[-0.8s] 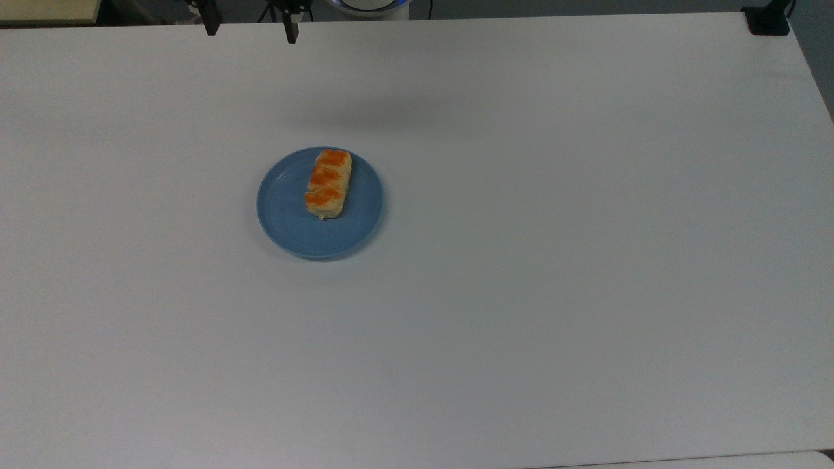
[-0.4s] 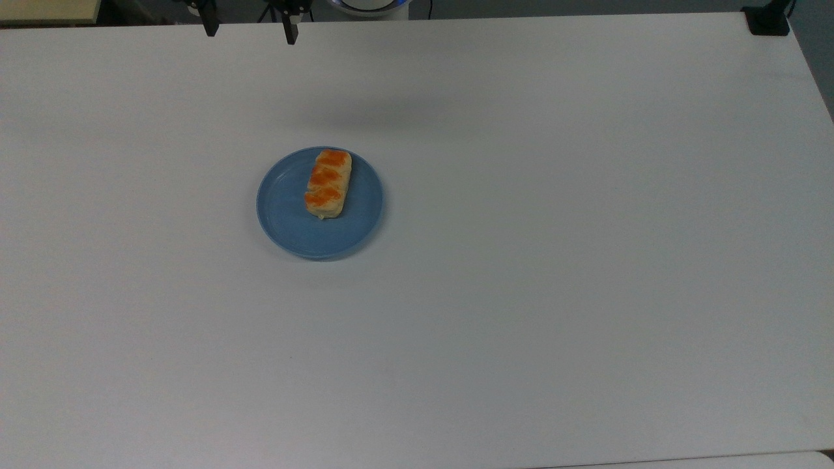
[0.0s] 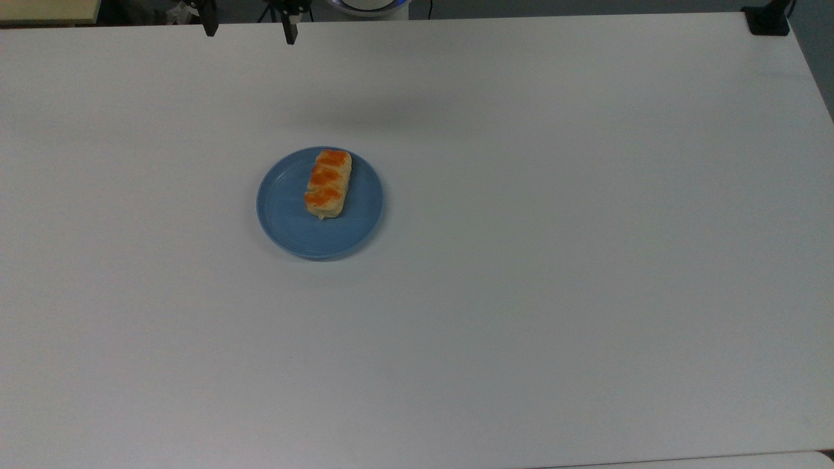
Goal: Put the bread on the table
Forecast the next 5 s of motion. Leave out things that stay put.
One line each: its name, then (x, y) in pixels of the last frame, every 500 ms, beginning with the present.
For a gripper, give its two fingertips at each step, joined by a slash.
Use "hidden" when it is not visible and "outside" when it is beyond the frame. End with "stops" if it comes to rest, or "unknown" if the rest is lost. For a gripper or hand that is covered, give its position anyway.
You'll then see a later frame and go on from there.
toasted bread loaf: (328, 184) (328, 184) (328, 184) (328, 184) (328, 184) (328, 184) (328, 184) (326, 185) (321, 187) (236, 131) (139, 110)
gripper: (217, 37)/(287, 41) (217, 37)/(287, 41) (218, 38)/(288, 42) (230, 58)/(299, 57) (257, 99)/(321, 97) (287, 146)/(346, 148) (299, 172)/(354, 179) (306, 188)/(355, 195) (328, 197)/(335, 198) (251, 147)/(258, 147) (154, 125)/(159, 125)

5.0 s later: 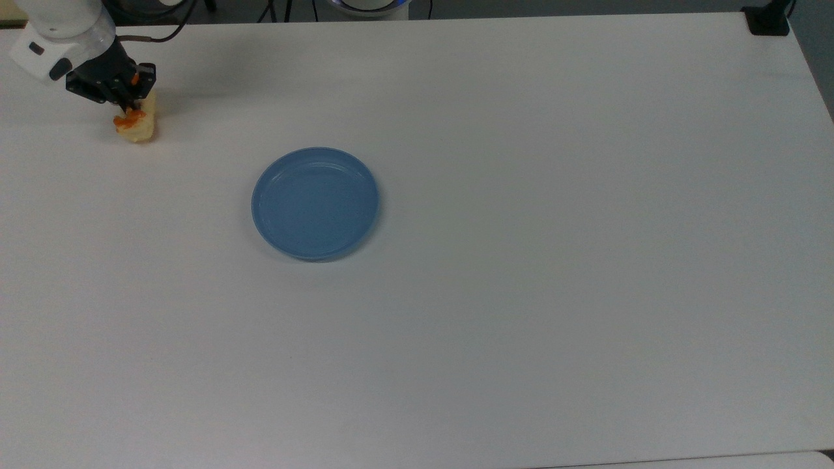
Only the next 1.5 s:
gripper: (152, 126)/(158, 125) (116, 136)/(151, 134) (99, 83)/(152, 82) (184, 48)/(239, 60)

